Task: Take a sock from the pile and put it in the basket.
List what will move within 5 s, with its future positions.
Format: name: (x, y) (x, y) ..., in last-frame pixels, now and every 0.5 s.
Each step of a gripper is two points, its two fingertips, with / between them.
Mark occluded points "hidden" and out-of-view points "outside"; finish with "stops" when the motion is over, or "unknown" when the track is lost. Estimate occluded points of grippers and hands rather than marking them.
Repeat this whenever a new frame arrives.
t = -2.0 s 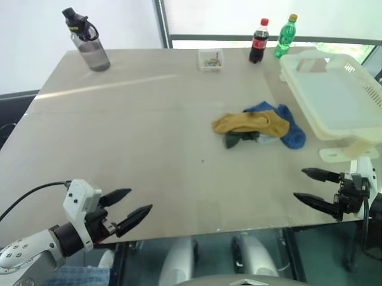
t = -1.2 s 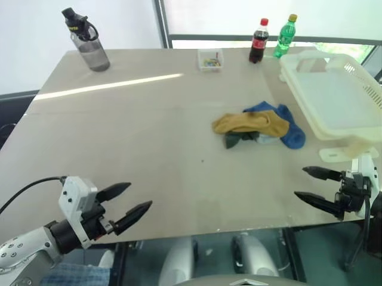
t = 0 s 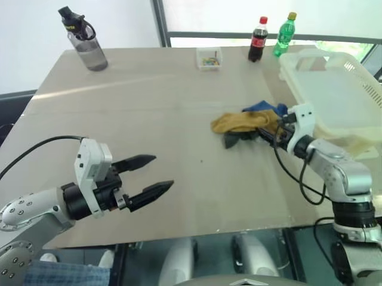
mustard yellow sock: (239, 122) (239, 122) (239, 122) (239, 121) (237, 121) (237, 121) (237, 121) (238, 122) (227, 133) stops
left gripper: (157, 157)/(174, 181) (155, 156)/(173, 179) (154, 155)/(171, 177) (153, 153)/(170, 175) (152, 150)/(169, 172) (152, 151)/(170, 173) (153, 152)/(170, 174) stops
right gripper: (273, 120)/(255, 128) (272, 120)/(257, 126) (270, 119)/(258, 123) (263, 122)/(258, 124) (254, 125)/(252, 126) (250, 136)/(245, 138) (272, 123)/(257, 127) (263, 127)/(261, 128) (237, 153)/(236, 154) (248, 156)/(247, 157) (246, 138)/(243, 151)

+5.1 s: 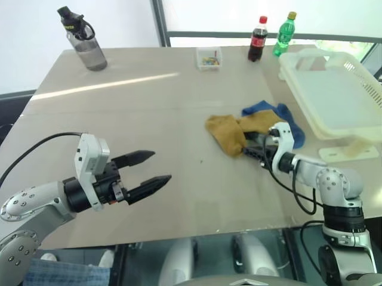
mustard yellow sock: (226, 134) (226, 133) (223, 151) (228, 175) (254, 163) (258, 152) (220, 157) (204, 158) (203, 157) (202, 157) (200, 157)
left gripper: (155, 153)/(172, 175) (155, 152)/(171, 175) (158, 151)/(174, 174) (158, 151)/(174, 174) (158, 151)/(174, 173) (160, 151)/(175, 174) (161, 151)/(176, 174) (161, 150)/(176, 173) (169, 152)/(185, 173) (180, 154)/(196, 172) (192, 148)/(208, 165)
right gripper: (245, 134)/(241, 150) (244, 136)/(241, 148) (238, 171)/(237, 173) (257, 185)/(257, 187) (282, 159)/(281, 161) (271, 140)/(271, 141) (202, 152)/(202, 153) (192, 153)/(192, 154) (206, 152)/(206, 154) (216, 157)/(215, 158) (215, 157)/(215, 159)

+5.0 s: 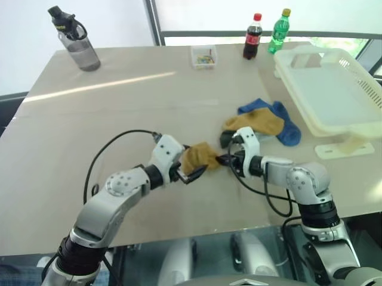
mustard yellow sock: (200, 157) (197, 158) (189, 159) (189, 164) (206, 167) (223, 170) (233, 172) stops
left gripper: (192, 148)/(208, 165) (180, 148)/(198, 162) (155, 153)/(175, 160) (161, 160)/(182, 169) (170, 162)/(191, 171) (180, 163)/(200, 174) (185, 152)/(205, 166) (184, 133)/(201, 154) (182, 134)/(198, 157) (182, 139)/(196, 162) (184, 141)/(196, 164)
right gripper: (215, 157)/(215, 159) (215, 157)/(215, 159) (215, 158)/(214, 159) (215, 163)/(215, 164) (233, 164)/(233, 165) (251, 164)/(250, 166) (269, 150)/(268, 151) (277, 128)/(276, 129) (278, 127)/(277, 128) (273, 130)/(272, 132) (260, 135)/(259, 137)

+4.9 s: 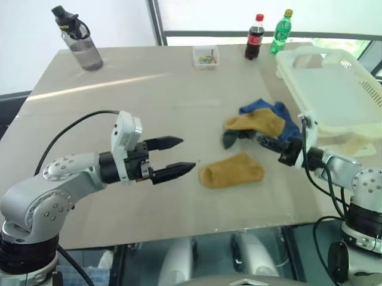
mustard yellow sock: (256, 122) (255, 121) (255, 122) (251, 122) (236, 122) (222, 140) (236, 144) (244, 147) stops
dark green sock: (238, 136) (237, 135) (237, 136) (235, 135) (229, 133) (215, 142) stops
left gripper: (184, 140)/(196, 164) (183, 142)/(196, 166) (183, 142)/(195, 166) (183, 142)/(195, 166) (183, 142)/(196, 166) (182, 144)/(195, 167) (182, 142)/(195, 166) (184, 130)/(198, 148) (225, 120)/(230, 117) (218, 127)/(234, 118) (223, 126)/(236, 113)
right gripper: (257, 136)/(256, 138) (273, 130)/(272, 132) (276, 125)/(274, 126) (272, 127)/(270, 129) (229, 127)/(228, 130) (208, 143)/(208, 145) (240, 138)/(239, 140) (259, 149)/(258, 150) (257, 161)/(257, 163) stops

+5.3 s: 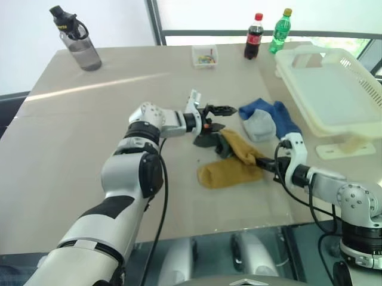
mustard yellow sock: (242, 148) (241, 148) (241, 148) (241, 149) (241, 148) (239, 136) (232, 137) (230, 149) (228, 164) (227, 158) (226, 145)
dark green sock: (215, 143) (215, 143) (215, 143) (216, 144) (217, 145) (217, 145) (217, 147) (218, 146) (219, 144) (220, 137) (220, 125)
left gripper: (226, 126)/(238, 110) (230, 125)/(235, 120) (224, 129)/(233, 123) (225, 132)/(234, 127) (230, 131)/(232, 131) (229, 118)/(231, 117) (217, 123)/(219, 123) (209, 146)/(211, 146) (204, 171)/(205, 172) (205, 162)/(207, 162) (212, 144)/(213, 145)
right gripper: (255, 160)/(254, 161) (255, 159)/(254, 161) (254, 159)/(254, 161) (254, 160)/(253, 161) (254, 160)/(254, 162) (253, 143)/(253, 144) (256, 137)/(256, 138) (255, 145)/(255, 146) (252, 156)/(252, 157) (250, 152)/(250, 153) (245, 140)/(245, 141)

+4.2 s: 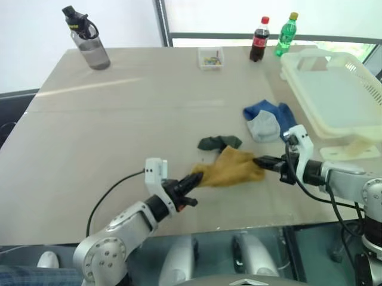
mustard yellow sock: (227, 166) (226, 153) (225, 140) (224, 153) (228, 168) (229, 167) (234, 166) (237, 166) (237, 167) (237, 167) (234, 168)
dark green sock: (220, 144) (220, 132) (220, 121) stops
left gripper: (202, 172)/(204, 173) (208, 155)/(210, 155) (214, 137)/(215, 138) (207, 150)/(209, 150) (205, 171)/(206, 172) (205, 171)/(207, 172) (216, 168)/(217, 169) (222, 164)/(223, 165) (225, 159)/(226, 160) stops
right gripper: (253, 159)/(252, 160) (248, 147)/(248, 148) (243, 135)/(243, 136) (247, 148)/(247, 149) (257, 157)/(256, 158) (261, 155)/(261, 157) (263, 154)/(262, 155) (262, 161)/(262, 162) (262, 169)/(260, 171) (259, 157)/(251, 165) (251, 162)/(242, 171)

